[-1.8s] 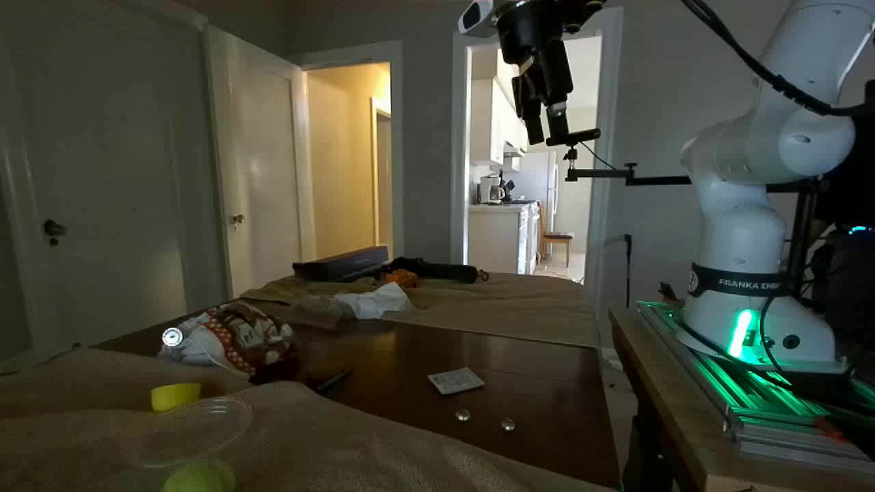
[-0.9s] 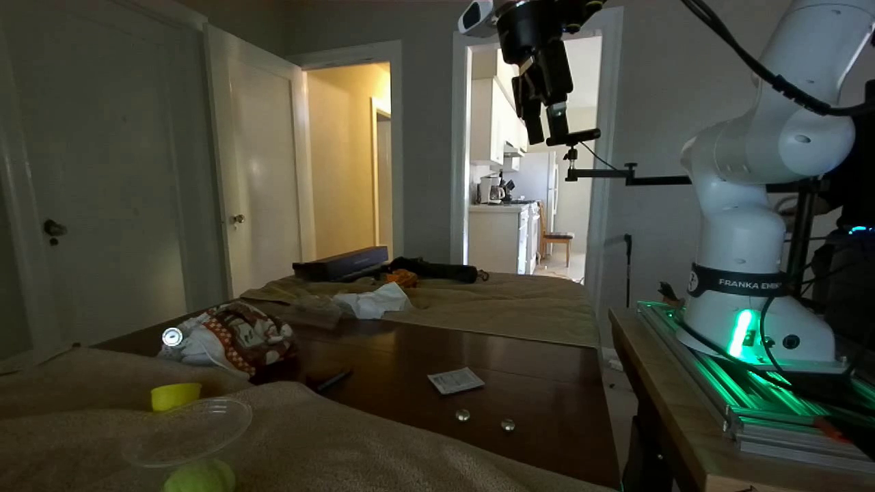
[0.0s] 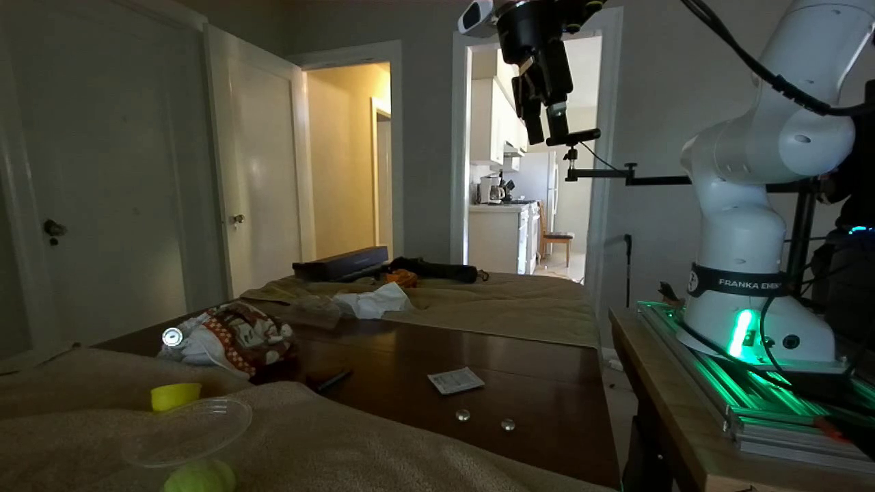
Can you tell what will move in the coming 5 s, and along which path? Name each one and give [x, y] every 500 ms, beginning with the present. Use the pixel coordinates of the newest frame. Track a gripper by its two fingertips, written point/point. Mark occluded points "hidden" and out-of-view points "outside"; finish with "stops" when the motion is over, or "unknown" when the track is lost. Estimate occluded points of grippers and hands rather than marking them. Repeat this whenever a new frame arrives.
gripper: [534, 143]/[554, 138] [534, 143]/[554, 138] [534, 143]/[554, 138] [528, 145]/[544, 138] [523, 155]/[535, 143] [526, 174]/[536, 158] [525, 180]/[528, 163] [521, 181]/[524, 164] [498, 181]/[504, 169] [465, 180]/[476, 171] [422, 176]/[428, 170]

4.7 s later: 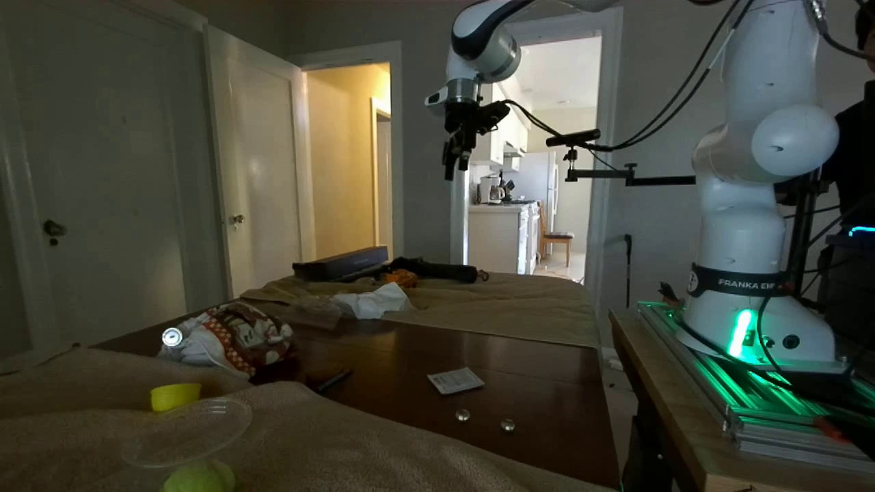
gripper: [451, 180]/[463, 171] [413, 174]/[413, 168] [394, 167]/[385, 159] [395, 167]/[385, 159] [406, 171]/[399, 166] [448, 177]/[447, 176] [438, 181]/[438, 181] [435, 183]/[431, 182] [412, 183]/[402, 181] [384, 188]/[374, 185] [365, 191]/[357, 188]

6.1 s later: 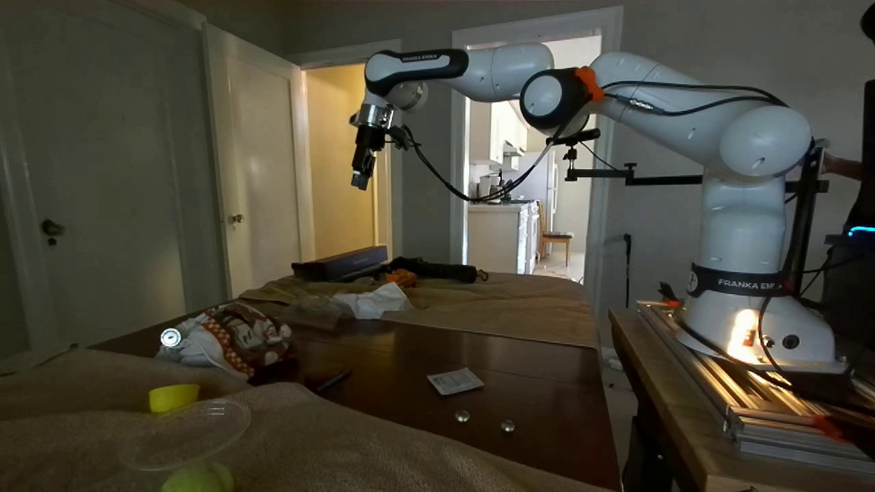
gripper: [363, 190]/[356, 187] [365, 194]/[359, 192] [339, 205]/[335, 203] [308, 216]/[307, 214] [295, 225]/[296, 223] [295, 229]/[287, 226] [280, 251]/[253, 249] [276, 283]/[245, 285] [255, 292]/[219, 291] [250, 291]/[213, 290] [233, 297]/[198, 297]

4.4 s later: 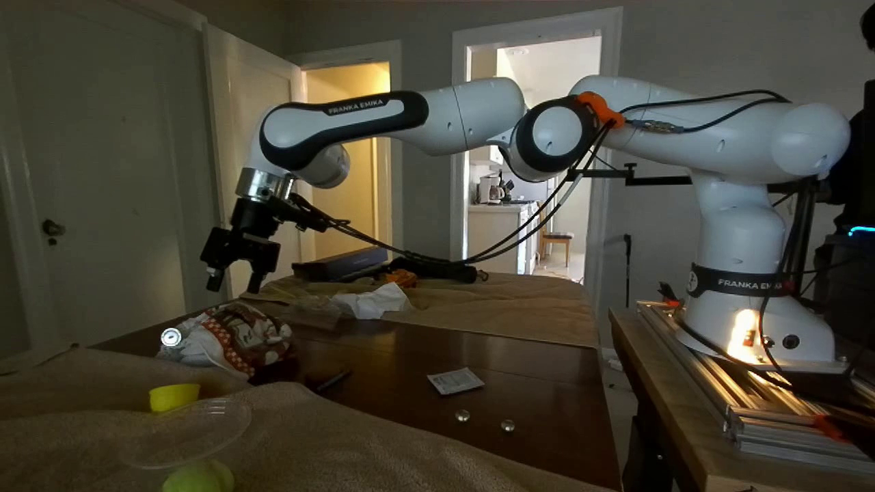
white and brown patterned towel: [230, 340] [230, 340] [230, 340] [228, 343] [227, 343] [226, 318] [237, 303] [228, 310] [218, 301] [204, 285] [185, 267]
gripper: [252, 293]/[215, 292] [234, 294]/[198, 293] [236, 310]/[201, 311] [230, 327]/[213, 328] [222, 325]/[220, 325] [225, 258]/[223, 257] [238, 237]/[236, 237] [214, 255]/[211, 255] [208, 232]/[206, 231] [185, 210]/[183, 209] [172, 175]/[171, 175]

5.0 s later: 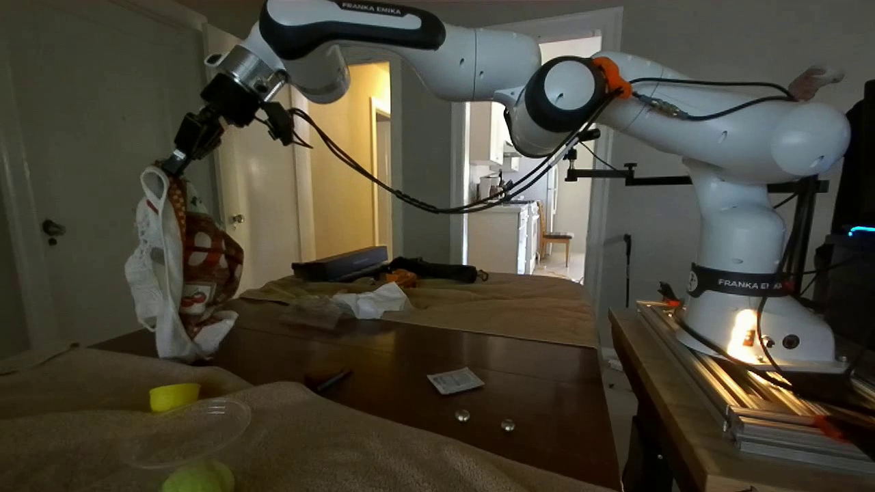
white and brown patterned towel: [185, 267] [170, 243] [160, 230] [165, 230] [170, 234] [165, 238] [160, 239] [156, 241] [153, 225] [89, 178] [68, 187]
gripper: [172, 175]/[171, 175] [153, 107]/[152, 107] [144, 82]/[144, 82] [161, 93]/[162, 93] [161, 94]/[162, 95] [158, 106]/[160, 107] [155, 105]/[158, 106] [153, 107]/[155, 107] [135, 79]/[136, 79] [85, 9]/[85, 10] outside

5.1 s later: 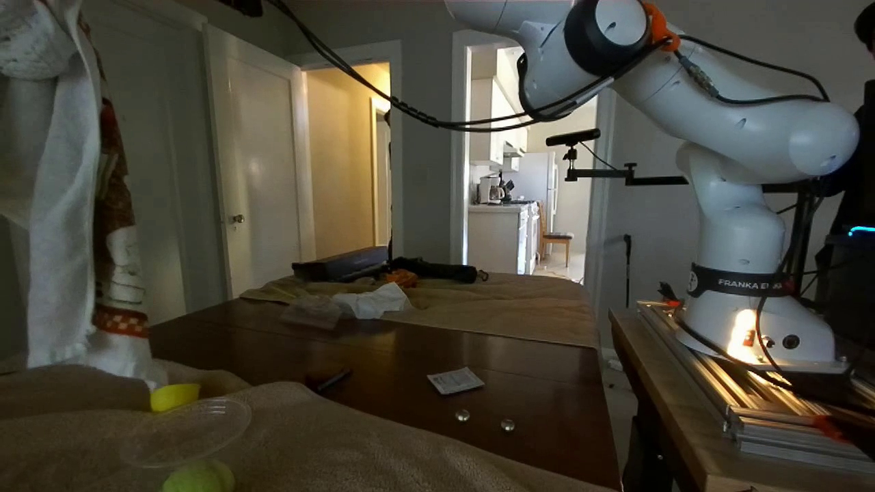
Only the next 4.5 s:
white and brown patterned towel: [66, 189] [112, 248] [142, 263] [172, 276] [200, 288] [222, 314] [231, 336] [231, 346] stops
gripper: outside [117, 100]/[118, 100] [159, 130]/[159, 131] [193, 152]/[193, 153] [226, 176]/[225, 176] [248, 218]/[247, 219] [272, 252]/[271, 252] [290, 284]/[289, 284] [311, 315]/[309, 315] [317, 316]/[307, 318]

